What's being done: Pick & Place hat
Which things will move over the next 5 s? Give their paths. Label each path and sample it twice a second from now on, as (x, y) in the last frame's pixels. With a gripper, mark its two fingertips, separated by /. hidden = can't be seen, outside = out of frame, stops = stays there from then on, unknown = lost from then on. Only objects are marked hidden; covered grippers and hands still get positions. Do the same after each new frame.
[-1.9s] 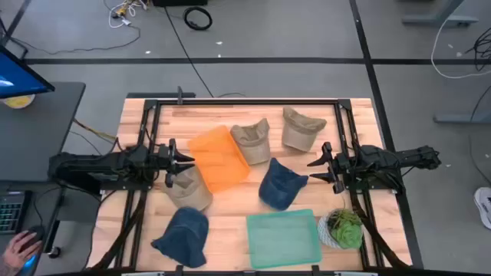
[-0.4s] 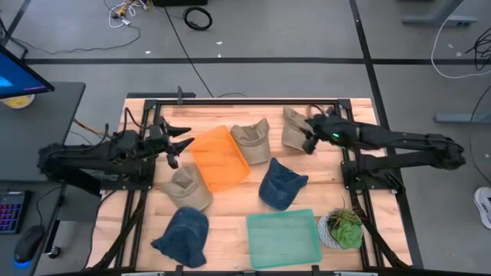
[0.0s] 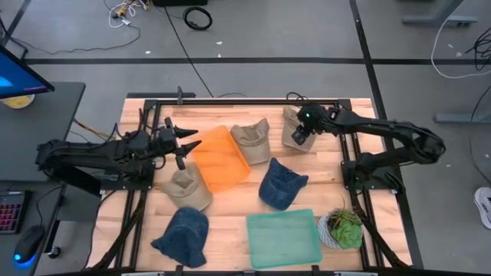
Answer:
tan baseball cap: (302, 129) (302, 129) (298, 127) (273, 145) (259, 152) (250, 150) (239, 145) (230, 143) (230, 151) (229, 156) (229, 156)
robot's left gripper: (199, 132)/(202, 141) (202, 134)/(205, 143) (203, 135)/(206, 144) (216, 139)/(217, 149) (243, 142)/(244, 152) (248, 148)/(248, 153) (241, 142)/(241, 142) (212, 145)/(212, 145) (219, 160)/(219, 160) (220, 160)/(220, 163) (207, 155)/(207, 165)
robot's right gripper: (298, 129)/(303, 123) (302, 129)/(304, 127) (298, 124)/(298, 124) (269, 144)/(269, 144) (258, 147)/(258, 147) (257, 150)/(257, 150) (261, 147)/(261, 142) (266, 148)/(266, 139) stops

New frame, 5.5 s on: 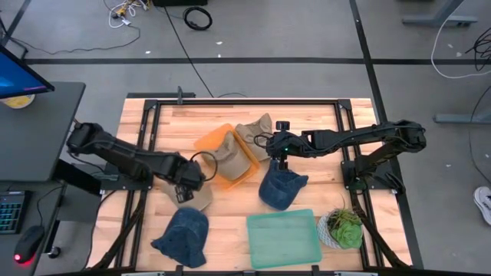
tan baseball cap: (188, 189) (189, 188) (189, 188) (186, 180) (194, 157) (218, 141) (227, 147) (229, 154) stops
robot's left gripper: (183, 176)/(186, 185) (189, 183)/(192, 191) (194, 188)/(194, 189) (186, 180)/(186, 180) (191, 156)/(191, 156) (215, 142)/(215, 142) (226, 148)/(226, 148) (229, 151)/(230, 153) (230, 155)/(232, 160) (228, 152)/(231, 162) (221, 140)/(224, 150)

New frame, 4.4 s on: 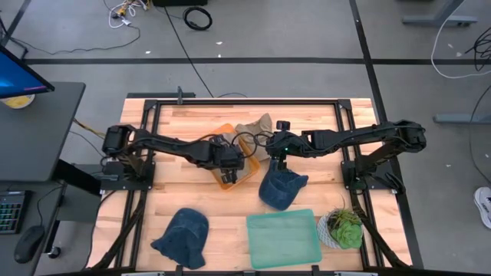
tan baseball cap: (256, 137) (256, 137) (256, 137) (256, 137) (257, 137) (259, 132) (248, 135) (227, 147) (227, 151) (226, 156) (226, 156)
robot's left gripper: (229, 153)/(232, 162) (223, 143)/(226, 154) (215, 124)/(219, 134) (213, 119)/(218, 129) (211, 120)/(216, 130) (208, 122)/(214, 131) (208, 120)/(214, 129) (201, 112)/(207, 122) (198, 116)/(204, 125) (198, 116)/(204, 126) (199, 121)/(204, 131)
robot's right gripper: (266, 148)/(267, 140) (264, 148)/(265, 137) (259, 139)/(262, 128) (260, 143)/(262, 133) (262, 141)/(262, 140) (266, 137)/(266, 137) (255, 133)/(255, 133) (229, 159)/(229, 159) (234, 163)/(234, 162) (236, 163)/(236, 160) (237, 169)/(236, 159)

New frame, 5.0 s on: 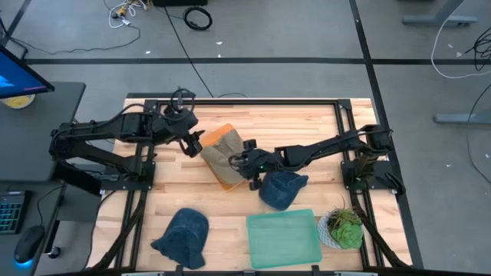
blue baseball cap: (282, 185) (282, 185) (282, 185) (282, 185) (282, 185) (277, 183) (272, 187) (276, 209) (283, 232) (282, 236) (278, 236)
robot's right gripper: (237, 169)/(236, 159) (261, 172)/(262, 161) (278, 179)/(282, 170) (280, 187)/(284, 178) (280, 188)/(283, 181) (279, 186)/(279, 185) (276, 179)/(276, 179) (289, 209)/(289, 209) (292, 231)/(292, 231) (292, 237)/(291, 237) (287, 239)/(285, 239)

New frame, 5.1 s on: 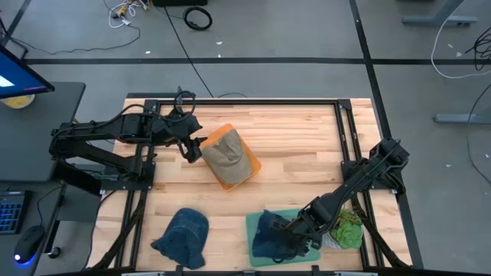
blue baseball cap: (183, 238) (183, 238) (183, 238) (183, 238) (183, 238) (183, 238) (183, 238) (183, 238) (183, 238) (183, 238) (198, 236)
robot's left gripper: (203, 128)/(207, 138) (203, 128)/(207, 138) (203, 128)/(207, 138) (203, 128)/(207, 138) (203, 128)/(207, 138) (206, 161)/(206, 172) (190, 195)/(189, 205) (184, 210)/(185, 220) (182, 228)/(183, 238) (182, 229)/(183, 235) (195, 233)/(195, 233)
robot's right gripper: (287, 240)/(284, 239) (288, 241)/(282, 237) (275, 221)/(275, 221) (268, 220)/(267, 220) (271, 230)/(271, 230) (273, 225)/(272, 225) (268, 204)/(267, 204) (264, 195)/(262, 191) (265, 198)/(259, 189) (265, 199)/(259, 189) (260, 201)/(252, 193)

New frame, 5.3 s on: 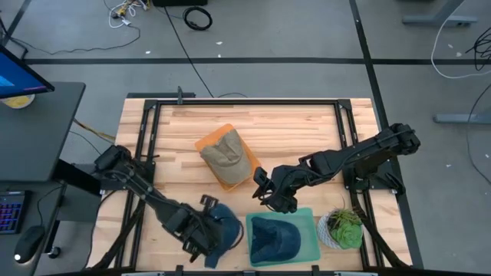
blue baseball cap: (215, 233) (233, 217) (247, 210) (251, 214) (257, 218) (268, 227) (279, 236) (286, 241) (279, 242) stops
robot's left gripper: (210, 224)/(210, 224) (240, 201)/(240, 201) (241, 199)/(241, 199) (249, 204)/(249, 204) (251, 202)/(251, 202) (255, 186)/(252, 193) (249, 175)/(247, 184) stops
robot's right gripper: (261, 203)/(253, 197) (259, 200)/(253, 193) (270, 198)/(263, 191) (272, 201)/(265, 195) (271, 204)/(271, 204) (279, 206)/(279, 206) (302, 218)/(302, 218) (315, 226)/(315, 226) (303, 228)/(302, 228) (303, 229)/(299, 224) (311, 233)/(306, 227)

